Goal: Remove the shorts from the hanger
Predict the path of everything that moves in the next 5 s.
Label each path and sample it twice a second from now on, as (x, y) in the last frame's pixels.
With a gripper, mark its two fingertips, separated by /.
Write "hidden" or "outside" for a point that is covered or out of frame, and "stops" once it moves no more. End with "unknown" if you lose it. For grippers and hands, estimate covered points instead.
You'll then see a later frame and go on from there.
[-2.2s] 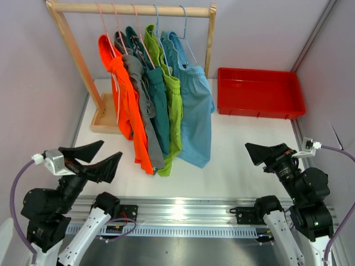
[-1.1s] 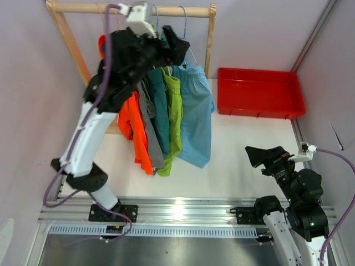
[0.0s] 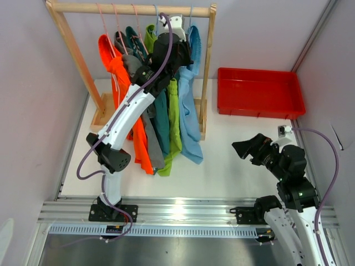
light blue shorts: (189, 99) (182, 98) (180, 99) (180, 104) (177, 108) (182, 118) (199, 128) (234, 87) (241, 77) (257, 94) (276, 98)
blue wire hanger: (189, 44) (184, 43) (180, 44) (181, 52) (177, 59) (169, 81) (165, 118) (161, 136) (165, 139) (173, 135) (179, 133)
robot's left gripper: (190, 50)/(190, 50) (182, 48)/(182, 48) (183, 48)/(183, 48) (183, 56)/(183, 56) (181, 60)/(181, 60) (179, 56)/(179, 56) (173, 118)/(173, 118) (167, 134)/(167, 134) (171, 135)/(171, 135) (179, 132)/(179, 132) (185, 132)/(185, 132)
robot's right gripper: (233, 143)/(247, 148) (219, 112)/(232, 108) (159, 126)/(177, 114) (164, 117)/(170, 115) (163, 143)/(163, 143) (172, 164)/(173, 164) (221, 84)/(221, 84) (259, 11)/(259, 11) (277, 26)/(277, 26) (314, 56)/(314, 56) (319, 50)/(319, 50)

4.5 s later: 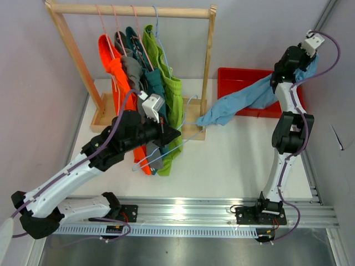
light blue shorts: (258, 95) (277, 99) (269, 99) (262, 100) stops
lime green shorts: (168, 100) (168, 100) (168, 100) (168, 100) (167, 100) (166, 101) (166, 101) (166, 101) (160, 100) (153, 99) (153, 99)
dark teal shorts: (153, 100) (153, 100) (153, 100) (153, 100) (153, 100) (153, 100) (153, 100) (153, 100) (144, 103) (134, 107) (131, 108)
grey shorts: (140, 101) (140, 101) (140, 101) (140, 101) (140, 101) (140, 101) (140, 101) (140, 101) (132, 105) (120, 108) (114, 107)
orange shorts: (124, 104) (124, 104) (124, 104) (124, 104) (124, 104) (124, 104) (124, 104) (124, 104) (118, 104) (109, 105) (104, 105)
blue wire hanger: (174, 135) (180, 133) (179, 97) (181, 62) (190, 55) (191, 57) (191, 57) (191, 57) (198, 53) (203, 54) (200, 61)
blue wire hanger: (159, 44) (159, 44) (159, 44) (158, 44) (157, 44) (157, 44) (157, 44) (158, 44) (148, 46) (136, 48) (139, 48)
pink wire hanger: (141, 42) (141, 42) (141, 42) (141, 42) (141, 42) (141, 42) hidden hidden hidden hidden (118, 47)
pink wire hanger: (120, 40) (120, 40) (120, 40) (120, 40) (120, 40) (120, 40) (120, 40) (120, 40) hidden hidden (113, 44)
pink wire hanger: (106, 38) (106, 38) (106, 38) (106, 38) (106, 38) (106, 38) (106, 38) (106, 38) (104, 39) (101, 41) (100, 42)
robot's left gripper: (180, 133)/(180, 133) (185, 132)/(185, 132) (178, 103)/(178, 103) (186, 49)/(186, 49) (190, 45)/(199, 45) (153, 38)/(175, 35) (150, 43)/(169, 39) (157, 45)/(167, 44) (160, 47)/(160, 47) (130, 50)/(130, 50) (151, 50)/(151, 50)
robot's right gripper: (318, 56)/(318, 56) (316, 50)/(316, 50) (255, 64)/(270, 73) (256, 87)/(272, 97) (244, 119)/(260, 125) (237, 125)/(253, 130) (239, 130)/(255, 135) (241, 133)/(257, 138) (241, 133)/(257, 138) (235, 131)/(251, 135) (199, 117)/(217, 108)

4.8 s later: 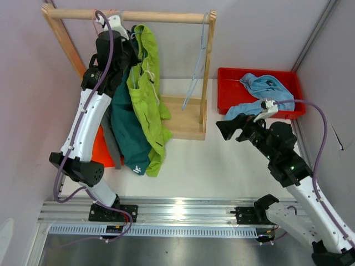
lime green shorts: (149, 100) (159, 99) (159, 99) (158, 102) (161, 118) (163, 135) (177, 142) (215, 115) (242, 84) (259, 82) (263, 84)
blue wire hanger: (131, 50) (152, 45) (146, 48) (141, 53) (134, 73) (126, 93) (134, 109) (142, 113) (143, 109) (149, 99) (159, 60)
robot's left gripper: (137, 51)/(137, 51) (158, 47)/(158, 47) (157, 49)/(157, 49) (148, 51)/(148, 51) (150, 67)/(150, 67) (132, 96)/(132, 96) (140, 105)/(140, 105) (143, 108)/(143, 108) (143, 104)/(143, 104) (148, 98)/(148, 98) (160, 52)/(160, 52)
robot's right gripper: (217, 122)/(234, 119) (166, 137)/(184, 119) (143, 131)/(165, 121) (141, 139)/(141, 139) (153, 169)/(153, 169) (160, 113)/(160, 113) (176, 158)/(176, 158) (251, 67)/(251, 67) (284, 14)/(284, 14) (282, 41)/(286, 43) (246, 88)/(263, 96)

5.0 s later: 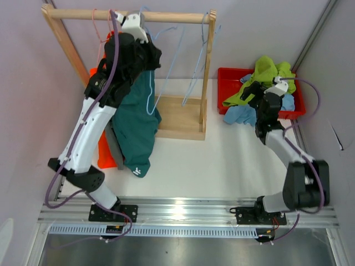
dark teal shorts: (136, 104) (136, 104) (136, 104) (136, 104) (137, 104) (140, 103) (137, 106) (140, 107) (140, 110) (141, 112) (140, 118)
blue wire hanger: (160, 58) (178, 56) (172, 57) (179, 57) (174, 57) (182, 57) (184, 59) (182, 59) (182, 58) (181, 59) (178, 60)
pink wire hanger: (123, 47) (123, 47) (123, 47) (123, 47) (125, 47) (128, 46) (128, 44) (136, 45) (141, 47) (141, 53) (134, 65)
robot's left gripper: (160, 52)/(160, 52) (187, 52)/(187, 52) (157, 55)/(177, 55) (117, 49)/(138, 46) (122, 54)/(141, 52) (130, 52)/(130, 52) (129, 56)/(129, 56) (142, 53)/(142, 53) (143, 55)/(143, 55) (144, 62)/(144, 62) (141, 63)/(141, 63)
robot's right gripper: (246, 88)/(263, 96) (241, 106)/(258, 112) (235, 114)/(252, 119) (238, 119)/(256, 124) (240, 122)/(259, 127) (240, 123)/(258, 128) (235, 111)/(253, 113) (155, 130)/(174, 117) (124, 141)/(145, 127) (111, 146)/(123, 137) (123, 165)/(123, 165)

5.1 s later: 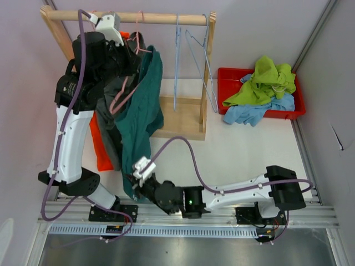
dark teal shorts: (139, 119) (145, 136) (147, 143) (185, 145) (267, 96) (281, 78) (278, 97) stops
grey shorts: (118, 103) (122, 103) (125, 101) (128, 102) (128, 101) (128, 101) (127, 101) (127, 101) (127, 101) (126, 99) (124, 99)
pink wire hanger: (132, 68) (130, 83) (122, 110) (131, 107) (129, 105) (132, 109) (135, 87) (147, 63) (171, 58) (172, 59) (177, 58)
robot's left gripper: (139, 59)/(139, 59) (136, 72)/(136, 72) (126, 103)/(126, 103) (133, 101)/(133, 101) (132, 99)/(132, 99) (135, 103)/(135, 103) (139, 84)/(139, 84) (154, 49)/(154, 49) (156, 51)/(172, 50) (89, 43)/(113, 37) (100, 50)/(117, 46)
robot's right gripper: (126, 174)/(126, 174) (135, 165)/(135, 165) (145, 127)/(145, 127) (219, 121)/(219, 121) (289, 29)/(289, 29) (312, 9)/(312, 9) (252, 80)/(266, 91) (242, 94)/(257, 102) (230, 115)/(246, 120) (228, 118)/(245, 123) (232, 125)/(249, 129)

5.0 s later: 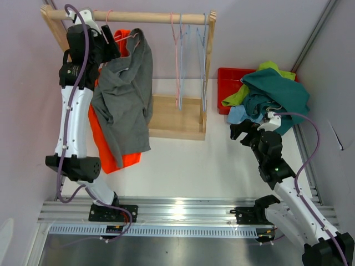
grey shorts: (124, 99) (130, 98) (130, 98) (130, 98) (130, 98) (133, 96) (136, 92) (142, 91) (141, 96) (138, 99) (135, 114)
pink wire hanger: (118, 44) (117, 44) (118, 44) (118, 44) (118, 44) (118, 43) (123, 38) (124, 38) (126, 45) (123, 54) (121, 75)
robot's left gripper: (101, 50)/(117, 46) (106, 50)/(120, 46) (93, 44)/(112, 38) (98, 45)/(115, 40) (108, 48)/(122, 44) (122, 47)/(123, 46) (128, 42)/(128, 42) (127, 42)/(127, 42) (130, 50)/(130, 50) (126, 54)/(126, 54) (124, 65)/(124, 65)
robot's right gripper: (232, 125)/(249, 130) (231, 129)/(248, 133) (231, 129)/(248, 134) (230, 130)/(247, 134) (230, 132)/(247, 137) (231, 133)/(248, 137) (226, 127)/(243, 129) (153, 126)/(170, 108) (113, 135)/(133, 117) (115, 129)/(115, 129) (122, 170)/(123, 170)

